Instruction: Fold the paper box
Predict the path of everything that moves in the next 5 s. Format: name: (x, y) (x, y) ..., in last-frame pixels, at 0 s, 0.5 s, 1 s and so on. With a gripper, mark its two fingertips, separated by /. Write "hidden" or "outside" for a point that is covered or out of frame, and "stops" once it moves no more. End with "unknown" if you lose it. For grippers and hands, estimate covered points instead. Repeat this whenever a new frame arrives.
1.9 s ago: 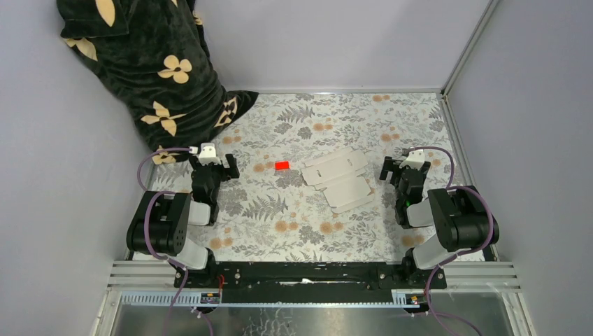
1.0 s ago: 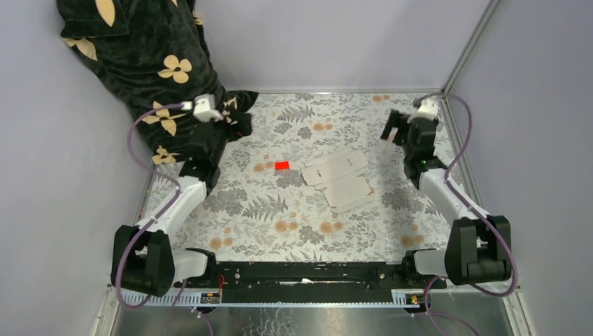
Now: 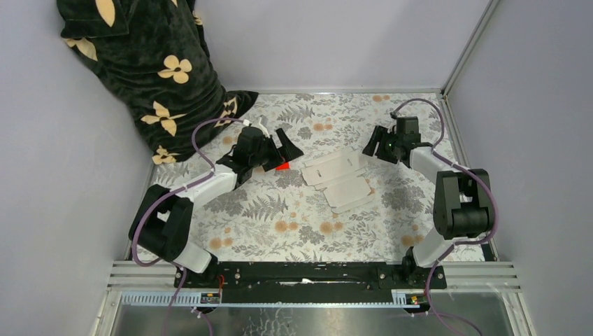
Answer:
white paper box: (337, 179) (337, 179) (337, 179) (337, 179) (337, 180) (336, 181) (331, 186) (322, 189) stops
robot's left gripper: (286, 160)/(302, 152) (285, 171)/(303, 163) (291, 176)/(300, 172) (295, 177)/(308, 171) (302, 174)/(315, 169) (303, 174)/(308, 172) (307, 163)/(312, 162) (311, 167)/(316, 166) (312, 168)/(317, 167) (317, 174)/(322, 173) (322, 173)/(326, 173)
robot's right gripper: (363, 151)/(378, 156) (361, 156)/(374, 160) (360, 154)/(372, 157) (359, 151)/(369, 154) (357, 155)/(363, 157) (357, 158)/(359, 159) (355, 169)/(356, 170) (350, 174)/(350, 174) (345, 170)/(346, 170) (343, 173)/(344, 173) (337, 174)/(338, 174)

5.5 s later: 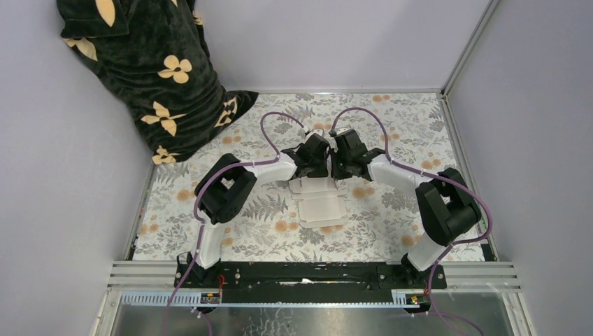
robot's right gripper: (332, 175)/(333, 175) (332, 173)/(345, 170) (348, 201)/(356, 201) (348, 195)/(351, 196) (349, 191)/(352, 191) (345, 190)/(346, 190) (346, 187)/(352, 188) (345, 189)/(351, 191) (346, 191)/(349, 192) stops

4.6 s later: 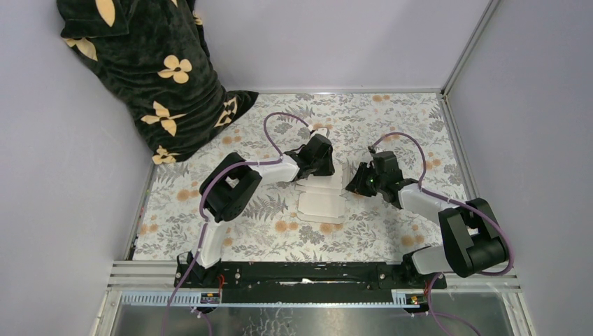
robot's right gripper: (347, 187)/(349, 188) (342, 190)/(343, 190) (335, 183)/(336, 183) (349, 190)/(354, 191) (353, 197)/(356, 198) (348, 191)/(350, 192) (347, 192)/(349, 192) (351, 195)/(353, 195) (350, 197)/(352, 197) (343, 190)/(344, 190) (339, 190)/(340, 190)

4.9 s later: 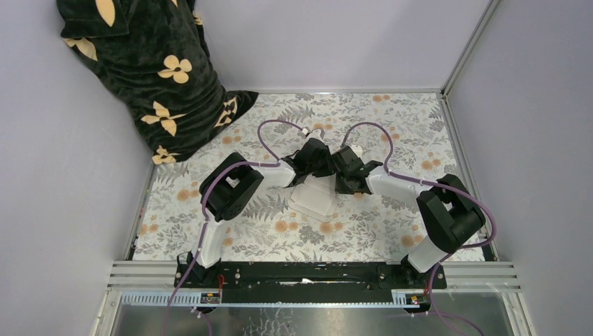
white paper box: (317, 188) (313, 187) (310, 183) (307, 179) (306, 178) (302, 179) (300, 180) (297, 182) stops
robot's left gripper: (332, 169)/(336, 169) (332, 169)/(336, 169) (332, 169)/(335, 169) (331, 168)/(334, 167) (330, 168)/(333, 168) (325, 171)/(328, 170) (320, 167)/(333, 165) (319, 176)/(334, 175) (312, 152)/(331, 153) (266, 154)/(287, 149) (260, 159)/(281, 153)
robot's right gripper: (339, 190)/(341, 190) (335, 189)/(336, 189) (329, 186)/(331, 186) (324, 189)/(326, 189) (324, 189)/(327, 188) (320, 192)/(324, 191) (341, 174)/(345, 174) (366, 159)/(370, 160) (349, 167)/(362, 169) (318, 178)/(335, 180) (315, 186)/(332, 188)

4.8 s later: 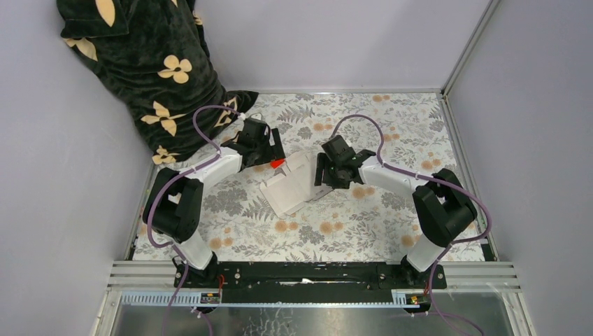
white paper box: (296, 183) (296, 183) (296, 183) (296, 200) (316, 196) (321, 194) (319, 198) stops
robot's left gripper: (261, 159)/(282, 153) (260, 159)/(281, 153) (259, 159)/(280, 152) (260, 159)/(281, 153) (261, 165)/(281, 158) (279, 178)/(281, 177) (291, 199)/(295, 197) (292, 199)/(300, 195) (293, 197)/(299, 194) (298, 194)/(302, 192) (305, 194)/(309, 193)
robot's right gripper: (316, 184)/(333, 186) (321, 183)/(339, 185) (319, 188)/(338, 191) (320, 194)/(327, 195) (339, 170)/(339, 170) (342, 171)/(342, 171) (340, 174)/(340, 174) stops

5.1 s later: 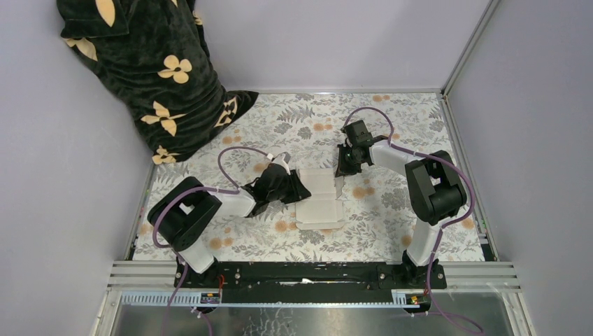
robot's left gripper: (307, 194)/(311, 193) (312, 194)/(316, 194) (313, 195)/(317, 194) (315, 197)/(320, 197) (319, 189)/(328, 189) (303, 192)/(303, 192) (303, 194)/(303, 194) (304, 194)/(306, 193) (304, 193)/(310, 192) (305, 193)/(312, 191) (308, 194)/(314, 193)

